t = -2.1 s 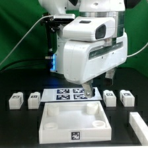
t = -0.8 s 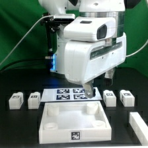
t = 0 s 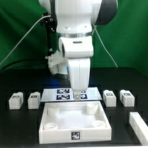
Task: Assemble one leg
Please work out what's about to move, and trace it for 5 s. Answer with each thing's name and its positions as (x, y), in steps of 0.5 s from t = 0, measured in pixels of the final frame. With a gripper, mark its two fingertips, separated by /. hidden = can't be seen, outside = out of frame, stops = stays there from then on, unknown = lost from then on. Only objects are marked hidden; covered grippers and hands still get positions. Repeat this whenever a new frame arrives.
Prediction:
white square tabletop: (74, 122) (74, 122) (74, 122) (77, 124) (87, 128) (98, 132) (104, 133) stops
gripper: (77, 97)/(74, 87) (74, 113)/(72, 102) (73, 110)/(72, 105) (73, 108)/(73, 107) (73, 108)/(73, 107) (90, 115)/(89, 114) (99, 116)/(99, 115) (99, 117)/(98, 114) (99, 122)/(97, 110) (99, 123)/(96, 110) (104, 111)/(108, 101)

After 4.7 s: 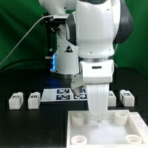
white table leg with tags: (127, 98) (127, 98) (127, 98) (127, 98) (127, 98) (127, 98) (127, 98) (128, 98) (129, 98) (129, 98) (128, 92)
gripper: (99, 122)/(97, 110) (112, 105)/(121, 96) (114, 102)/(133, 95) (123, 96)/(145, 93) (121, 94)/(142, 92) (121, 93)/(142, 92) (121, 96)/(142, 95) (122, 98)/(141, 98) (126, 99)/(136, 99) (127, 99)/(136, 99) (126, 93)/(135, 92)

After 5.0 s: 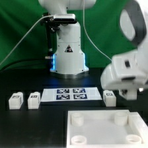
white table leg with tags: (128, 92) (127, 81) (127, 82) (127, 83) (128, 86) (132, 102) (135, 116) (135, 121) (134, 123) stops
gripper: (126, 93)/(135, 92) (125, 79)/(135, 78) (118, 68)/(129, 67) (116, 69)/(128, 67) (122, 74)/(135, 72) (125, 94)/(138, 92) (127, 105)/(141, 103) (127, 112)/(141, 110) (126, 113)/(140, 111) (118, 116)/(147, 112) (118, 116)/(147, 112)

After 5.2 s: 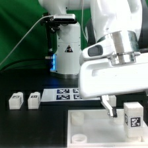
gripper: (117, 117)/(147, 112) (115, 108)/(146, 102) (122, 114)/outside (125, 115)/outside (128, 117)/(144, 115) (125, 115)/(139, 117) (127, 113)/(134, 117) (126, 111)/(141, 119) (121, 113)/outside (121, 119)/outside (127, 118)/(142, 118)

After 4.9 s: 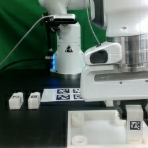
white table leg with tags: (135, 125) (134, 125) (134, 126) (135, 126) (135, 126) (130, 125) (133, 126) (137, 126) (134, 126) stops
gripper: (127, 119)/(142, 118) (129, 116)/(139, 122) (132, 116)/(137, 122) (119, 115)/(147, 121) (117, 118)/outside (118, 120)/(138, 118) (126, 119)/(140, 121) (134, 117)/(138, 124) (132, 116)/(141, 124) (122, 115)/outside (120, 120)/outside

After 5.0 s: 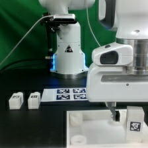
gripper: (120, 120)/outside (128, 119)/(145, 121) (131, 119)/(142, 125) (137, 118)/(139, 124) (131, 117)/(144, 127) (123, 118)/outside (116, 119)/outside (126, 118)/(141, 119) (132, 116)/(139, 123) (135, 115)/(135, 122) (136, 111)/(137, 123)

